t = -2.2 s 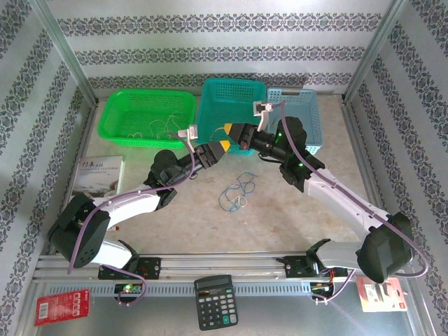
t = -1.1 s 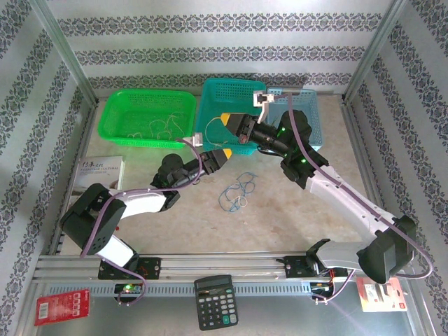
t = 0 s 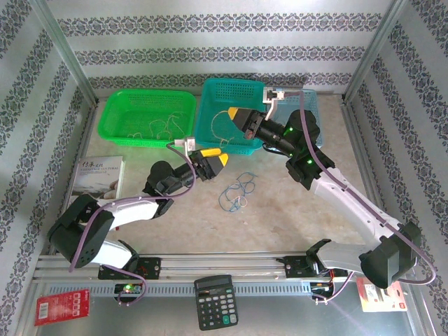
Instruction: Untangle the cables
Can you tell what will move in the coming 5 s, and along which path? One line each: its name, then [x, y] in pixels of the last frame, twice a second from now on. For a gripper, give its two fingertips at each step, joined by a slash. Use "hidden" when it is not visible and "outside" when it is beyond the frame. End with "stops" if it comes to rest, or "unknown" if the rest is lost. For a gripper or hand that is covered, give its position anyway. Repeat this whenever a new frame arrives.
orange cable: [221, 131] [221, 132] [227, 129] [233, 127] [245, 123] [266, 119] [278, 118] [281, 124] [281, 128] stops
robot's left gripper: [220, 150]/[227, 155] [222, 144]/[229, 149] [226, 145]/[227, 146] [226, 149]/[226, 149] [228, 160]/[228, 160] [228, 160]/[231, 162] [221, 158]/[230, 163] [209, 159]/[222, 163] [203, 158]/[218, 160] [197, 161]/[214, 161] [197, 164]/[214, 163]
robot's right gripper: [230, 110]/[230, 110] [229, 112]/[229, 112] [229, 113]/[229, 113] [246, 102]/[246, 102] [267, 94]/[267, 94] [269, 95]/[269, 95] [300, 87]/[301, 87] [296, 92]/[305, 99] [288, 91]/[297, 98] [254, 142]/[264, 146] [252, 181]/[262, 183]

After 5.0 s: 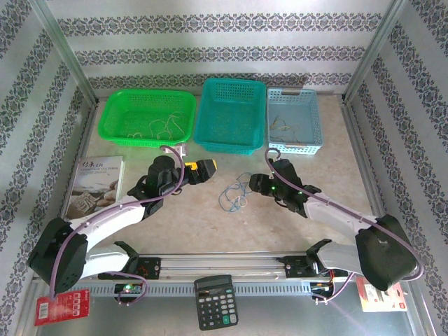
robot's left gripper: [197, 164]/[214, 163] [198, 166]/[215, 164] [199, 166]/[215, 164] [199, 167]/[215, 164] [179, 164]/[196, 158] [166, 164]/[184, 156] [166, 164]/[184, 157] [166, 164]/[184, 157] [170, 167]/[188, 160] stops
robot's right gripper: [252, 181]/[262, 183] [253, 179]/[261, 181] [248, 175]/[254, 177] [238, 171]/[245, 173] [235, 168]/[242, 169] [236, 177]/[244, 178] [233, 173]/[240, 174] [236, 175]/[236, 175] [230, 166]/[232, 166] [232, 180]/[240, 180] [233, 181]/[234, 181]

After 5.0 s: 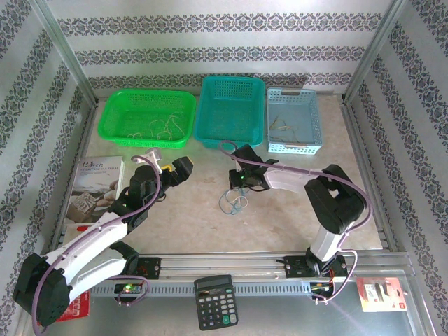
blue cable: [238, 188] [234, 188] [227, 185] [226, 183] [225, 179] [224, 180] [224, 183] [226, 180] [226, 178] [223, 173] [217, 160]
blue cable: [232, 200] [230, 198] [228, 197] [228, 196] [227, 194] [226, 194] [225, 196] [227, 195] [228, 193] [223, 189] [214, 177]
white cable: [237, 200] [234, 197] [228, 195] [228, 194] [227, 191] [225, 192] [224, 195] [227, 193] [228, 192] [223, 187] [214, 176]
robot's left gripper: [171, 166]/[189, 159] [178, 169]/[195, 162] [198, 170]/[210, 158] [213, 162]/[219, 147] [215, 163]/[220, 149] [219, 162]/[223, 147] [218, 152]/[220, 145] [215, 158]/[220, 146] [219, 161]/[222, 154] [220, 155]/[220, 155] [221, 140]/[221, 140]
robot's right gripper: [233, 181]/[233, 181] [227, 172]/[227, 172] [218, 175]/[218, 175] [217, 174]/[217, 174] [216, 168]/[216, 167] [213, 170]/[213, 170] [215, 175]/[215, 175] [219, 170]/[219, 170] [217, 168]/[217, 168] [216, 169]/[216, 169] [218, 173]/[219, 172]

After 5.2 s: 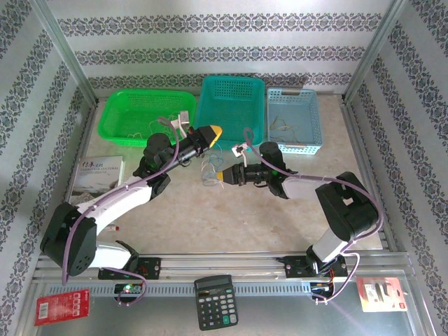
blue cable: [216, 155] [219, 149] [219, 145] [221, 138] [224, 138] [228, 140] [233, 134] [238, 101] [244, 85] [243, 98] [239, 118]
blue cable: [211, 174] [205, 180] [206, 183] [206, 181] [210, 183] [215, 188] [219, 189] stops
white cable: [211, 173] [211, 178] [211, 179] [211, 175] [216, 179] [222, 185] [228, 189] stops
robot's left gripper: [221, 130]/[221, 130] [221, 121]/[221, 121] [224, 116]/[224, 116] [229, 103]/[229, 102] [230, 102]/[230, 102] [234, 102]/[234, 102] [240, 95]/[240, 95] [247, 66]/[247, 66] [248, 36]/[248, 36] [242, 47]/[242, 47] [239, 72]/[239, 72]
robot's right gripper: [217, 176]/[219, 175] [216, 180]/[219, 178] [216, 175]/[221, 174] [217, 173]/[223, 172] [229, 170]/[236, 169] [229, 166]/[239, 160] [224, 156]/[232, 153] [227, 166]/[230, 165] [232, 173]/[239, 172] [248, 165]/[256, 165] [268, 170]/[277, 172]

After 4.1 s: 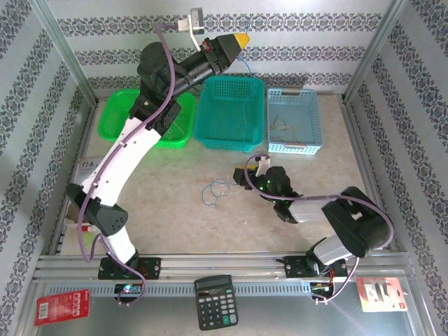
blue cable: [246, 83] [242, 103] [238, 123] [236, 132] stops
blue cable: [219, 191] [219, 191] [219, 191] [219, 191] [219, 191] [219, 191] [218, 189] [214, 181] [213, 175] [216, 171] [228, 170]
white cable: [227, 188] [227, 187] [227, 186] [227, 186] [227, 186] [227, 186] [226, 183] [224, 169] [224, 161] [228, 158] [234, 156]
robot's left gripper: [246, 37]/[246, 37] [242, 52]/[242, 52] [236, 82]/[242, 81] [227, 85]/[246, 83] [202, 126]/[221, 123] [184, 168]/[202, 160] [186, 163]/[202, 155] [190, 159]/[204, 149] [202, 143]/[213, 137] [215, 141]/[229, 143] [230, 141]/[237, 143]
robot's right gripper: [235, 168]/[242, 167] [254, 170]/[263, 170] [269, 172]/[278, 173] [263, 170]/[272, 172] [246, 173]/[255, 173] [232, 177]/[242, 175] [232, 178]/[238, 177] [228, 159]/[229, 159] [229, 152]/[229, 151] [226, 141]/[226, 141] [229, 134]/[229, 134]

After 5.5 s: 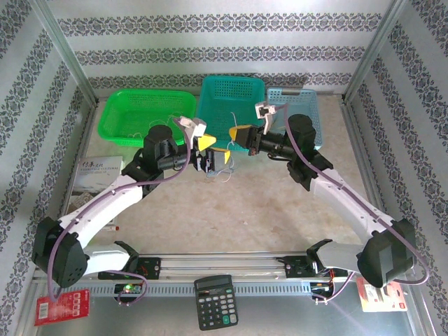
blue cable: [221, 165] [223, 165] [223, 167] [219, 162] [223, 169] [227, 173] [226, 124] [225, 108] [222, 120] [219, 120] [218, 120]
white cable: [227, 152] [221, 150] [228, 138] [228, 104] [227, 102] [178, 61] [170, 104] [165, 127] stops
robot's left gripper: [216, 140]/[229, 153] [224, 138]/[232, 145] [228, 120]/[228, 120] [226, 83]/[226, 83] [227, 74]/[227, 74] [169, 39]/[169, 39] [155, 87]/[155, 86] [151, 97]/[170, 89] [151, 83]/[168, 75] [133, 124]/[155, 119] [124, 168]/[148, 164]
robot's right gripper: [230, 131]/[230, 131] [221, 130]/[221, 130] [247, 146]/[254, 142] [228, 169]/[239, 165] [216, 143]/[229, 139] [229, 144]/[230, 144] [228, 91]/[228, 90] [232, 64]/[232, 64] [223, 98]/[241, 101] [253, 117]/[275, 117] [292, 158]/[317, 160]

